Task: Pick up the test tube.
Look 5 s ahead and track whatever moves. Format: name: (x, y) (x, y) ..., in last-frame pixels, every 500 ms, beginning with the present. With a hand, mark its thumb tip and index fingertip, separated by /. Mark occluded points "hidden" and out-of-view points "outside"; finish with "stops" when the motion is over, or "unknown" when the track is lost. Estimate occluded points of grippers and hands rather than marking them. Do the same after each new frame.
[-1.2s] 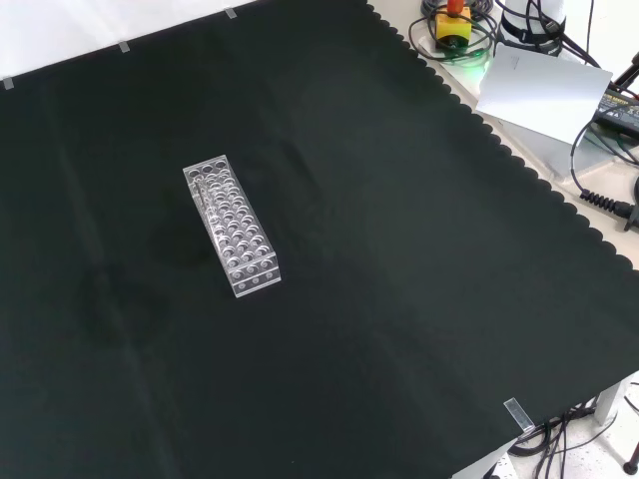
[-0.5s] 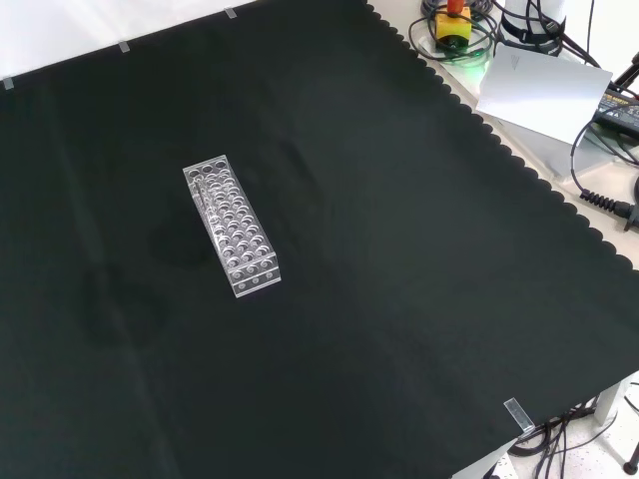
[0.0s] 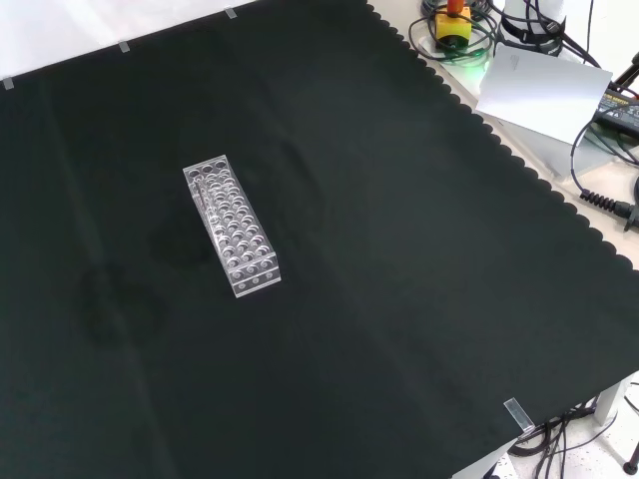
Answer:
black and white robot hand: outside outside outside (256, 103)/(179, 99) (245, 139)/(175, 137) (244, 165)/(176, 167) (241, 182)/(182, 186) (238, 190)/(187, 194) (234, 191)/(192, 194) (229, 193)/(196, 196) (226, 194)/(200, 196)

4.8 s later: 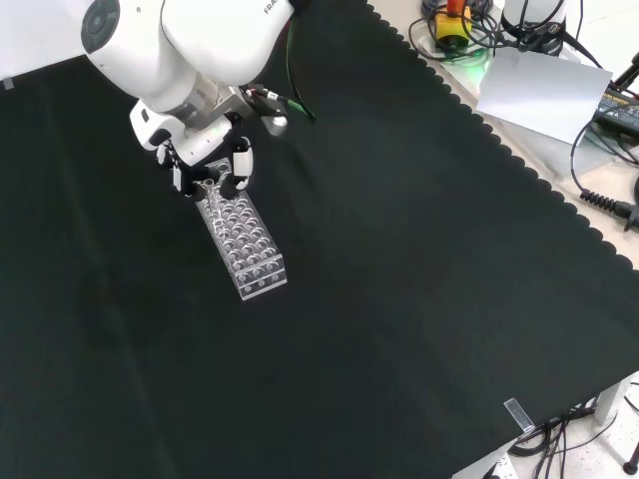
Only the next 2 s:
clear glass test tube: (217, 213) (220, 212) (216, 206) (205, 191) (202, 167)
black and white robot hand: (227, 195)/(199, 197) (226, 194)/(203, 195) (221, 189)/(199, 187) (209, 172)/(188, 165) (204, 146)/(184, 138)

